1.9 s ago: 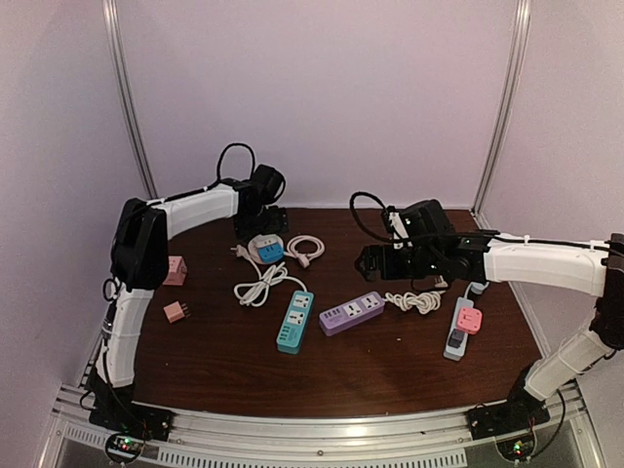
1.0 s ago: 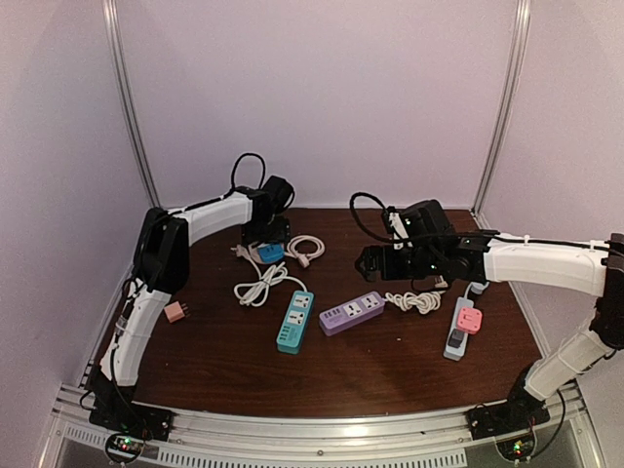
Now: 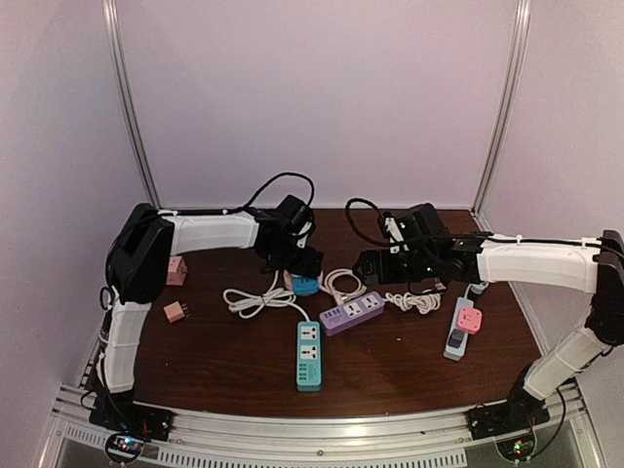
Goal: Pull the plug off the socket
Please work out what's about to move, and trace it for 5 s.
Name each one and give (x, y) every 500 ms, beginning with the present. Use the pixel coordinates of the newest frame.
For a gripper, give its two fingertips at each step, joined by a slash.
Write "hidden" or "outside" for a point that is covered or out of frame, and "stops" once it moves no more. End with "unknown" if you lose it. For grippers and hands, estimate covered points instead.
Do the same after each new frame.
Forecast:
round pink socket: (301, 280) (310, 289) (312, 291) (312, 291) (312, 291) (312, 291) (312, 291) (313, 292) (314, 293) (318, 294) (322, 292)
blue plug adapter: (304, 285) (314, 297) (316, 299) (316, 299) (316, 299) (316, 299) (317, 300) (319, 300) (320, 301) (324, 302) (329, 303)
purple power strip: (352, 313) (357, 327) (358, 330) (358, 330) (358, 330) (358, 330) (358, 330) (358, 330) (359, 331) (361, 334) (363, 337)
robot's left gripper: (292, 269)/(321, 275) (293, 282)/(326, 291) (254, 279)/(287, 281) (245, 286)/(278, 285) (253, 285)/(285, 283) (261, 288)/(291, 285) (264, 288)/(295, 284) (269, 284)/(298, 280) (268, 284)/(299, 283) stops
robot's right gripper: (354, 270)/(389, 269) (353, 278)/(386, 271) (317, 286)/(350, 273) (300, 293)/(334, 284) (299, 290)/(328, 283) (301, 287)/(330, 281) (303, 285)/(327, 280) (304, 287)/(328, 282) (305, 288)/(328, 282) (309, 288)/(333, 283) (314, 283)/(338, 277)

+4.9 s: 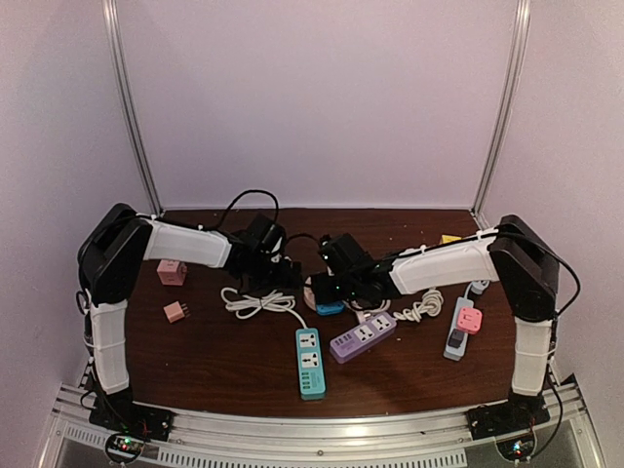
round pink socket: (323, 293) (319, 282) (308, 282) (306, 283) (307, 281) (311, 283) (310, 285) (311, 279) stops
blue plug adapter: (330, 304) (328, 296) (319, 296) (318, 296) (319, 295) (323, 296) (321, 297) (321, 293) stops
white plug adapter: hidden hidden (310, 273) (309, 273) (312, 272) (315, 273) (319, 251) (347, 237) (381, 244) (384, 250) (391, 269)
robot's left gripper: (271, 285)/(301, 284) (257, 285)/(288, 283) (271, 279)/(293, 275) (284, 282)/(299, 276) (291, 280)/(296, 277) (295, 281)/(301, 277) (292, 284)/(299, 280) (294, 279)/(301, 275) stops
robot's right gripper: (314, 287)/(338, 281) (313, 278)/(337, 273) (305, 276)/(326, 272) (305, 275)/(324, 273) (306, 274)/(324, 273) (311, 273)/(331, 272) (315, 256)/(335, 255) (339, 239)/(361, 240) (375, 247)/(396, 247) (376, 252)/(398, 252) (384, 270)/(405, 270)

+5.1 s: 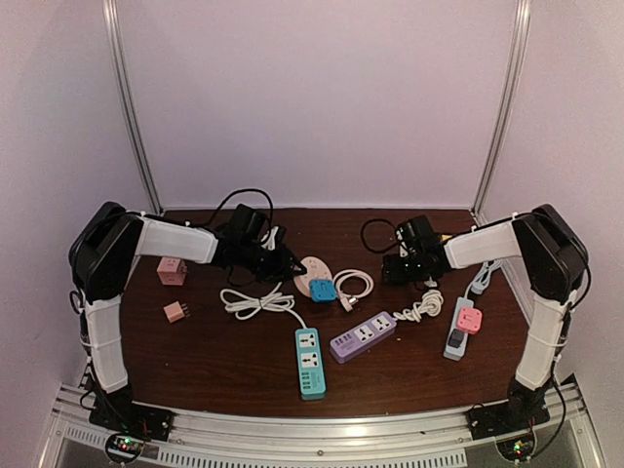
blue plug adapter: (323, 290) (323, 290) (323, 290) (323, 290) (323, 290) (325, 280) (327, 270) (336, 259) (366, 242) (389, 232) (399, 237)
robot's left gripper: (296, 276)/(303, 272) (296, 276)/(303, 272) (296, 276)/(303, 272) (296, 276)/(303, 272) (296, 276)/(303, 272) (297, 275)/(303, 271) (301, 275)/(308, 271) (301, 274)/(308, 271) (279, 272)/(297, 269) (280, 271)/(299, 270) (281, 264)/(305, 264)
robot's right gripper: (383, 272)/(407, 272) (358, 261)/(390, 260) (313, 279)/(343, 275) (306, 290)/(334, 286) (311, 288)/(331, 286) (313, 285)/(334, 284) (320, 283)/(341, 280) (322, 261)/(344, 258) (359, 242)/(380, 242) (379, 223)/(399, 225) (391, 235)/(411, 236)

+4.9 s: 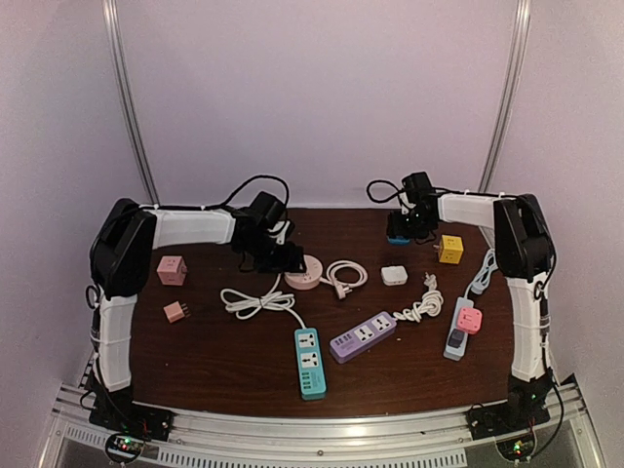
blue plug adapter: (399, 235) (401, 243) (402, 250) stops
white plug adapter: (394, 276) (394, 276) (394, 276) (394, 276) (394, 276) (394, 276) (394, 276) (394, 276) (382, 269) (366, 260) (365, 259)
purple power strip: (363, 337) (363, 337) (363, 337) (363, 337) (363, 337) (363, 337) (363, 337) (363, 337) (354, 339) (341, 342) (340, 342)
pale blue power strip: (458, 329) (458, 329) (458, 329) (458, 329) (458, 329) (458, 329) (450, 324) (449, 324) (430, 316) (405, 306) (403, 305)
pink plug adapter: (469, 320) (469, 320) (469, 320) (469, 320) (469, 320) (469, 320) (463, 321) (463, 321) (442, 311) (413, 297) (410, 295)
dark grey plug: (456, 338) (456, 338) (456, 338) (456, 338) (456, 338) (456, 338) (455, 336) (455, 336) (434, 327) (407, 315) (402, 315)
robot's left gripper: (282, 271)/(306, 271) (279, 254)/(303, 253) (279, 256)/(303, 256) (278, 259)/(302, 258) (285, 256)/(309, 254) (291, 258)/(315, 257) (300, 256)/(324, 255) (303, 258)/(327, 256) (306, 256)/(330, 254) (308, 258)/(332, 256) (330, 272)/(350, 271)
robot's right gripper: (389, 232)/(409, 233) (392, 241)/(412, 241) (391, 253)/(418, 253) (401, 238)/(432, 241) (426, 261)/(458, 268) (450, 291)/(481, 304) (444, 311)/(469, 324) (446, 309)/(474, 323) (430, 309)/(452, 317) (394, 300)/(423, 305) (406, 293)/(426, 305)

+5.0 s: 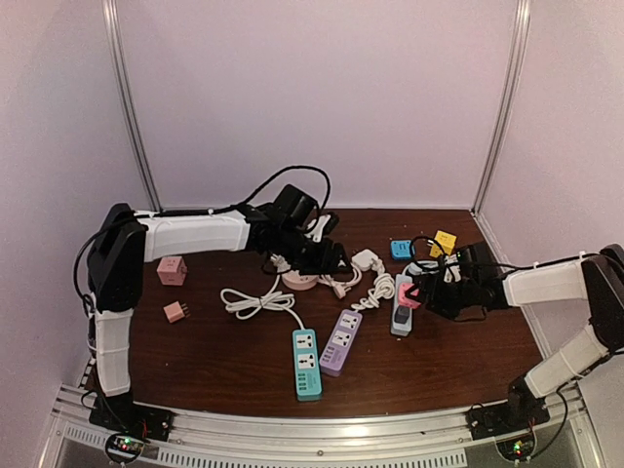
pink plug adapter: (409, 295) (409, 294) (407, 292) (408, 292) (412, 291) (417, 294) (413, 294) (412, 293) (413, 289) (418, 264) (453, 279)
robot's left gripper: (332, 272)/(352, 271) (375, 290)/(393, 293) (379, 307)/(397, 312) (383, 306)/(399, 311) (389, 304)/(402, 308) (390, 307)/(403, 311) (390, 308)/(402, 311) (388, 308)/(401, 312) (388, 308)/(401, 312) (388, 306)/(401, 310) (386, 292)/(400, 298)
robot's right gripper: (406, 293)/(426, 306) (406, 290)/(417, 302) (411, 286)/(415, 291) (410, 291)/(414, 296) (412, 290)/(415, 293) (417, 294)/(420, 298) (413, 292)/(416, 296) (413, 291)/(414, 295) (412, 286)/(413, 291) (419, 261)/(421, 264) (450, 277)/(455, 279)

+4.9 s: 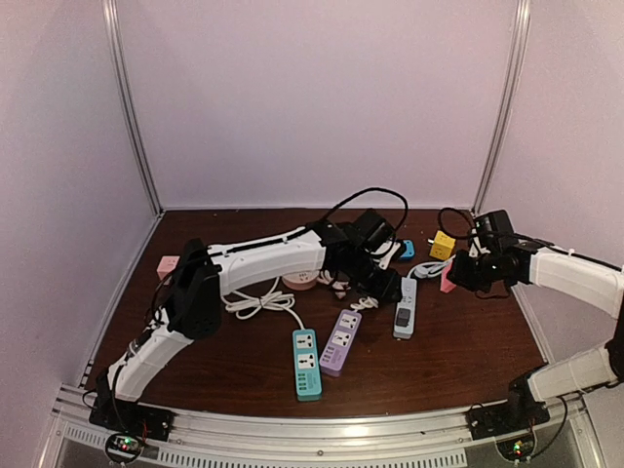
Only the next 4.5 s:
white plug adapter: hidden hidden (365, 259) (365, 259) hidden hidden (354, 251) hidden hidden hidden
pale blue power strip: (406, 308) (406, 308) (406, 308) (406, 308) (406, 308) (403, 308) (375, 296) stops
pink plug adapter: (449, 276) (466, 298) (463, 309) (458, 311) stops
dark grey plug: (403, 317) (403, 317) (403, 317) (403, 317) (403, 317) (400, 317) (362, 297) stops
robot's left gripper: (386, 295)/(400, 300) (358, 256)/(374, 260) (344, 270)/(360, 273) (345, 269)/(361, 272) (364, 273)/(381, 276) (360, 271)/(376, 274) (336, 265)/(353, 268) (349, 274)/(366, 282) (352, 277)/(369, 289) (353, 287)/(369, 299)
robot's right gripper: (448, 275)/(453, 277) (467, 296)/(472, 297) (457, 306)/(467, 306) (438, 305)/(458, 305) (419, 301)/(433, 303) (412, 322)/(423, 323) (373, 310)/(384, 312) (388, 285)/(396, 289) (381, 284)/(382, 285) (376, 285)/(376, 285)

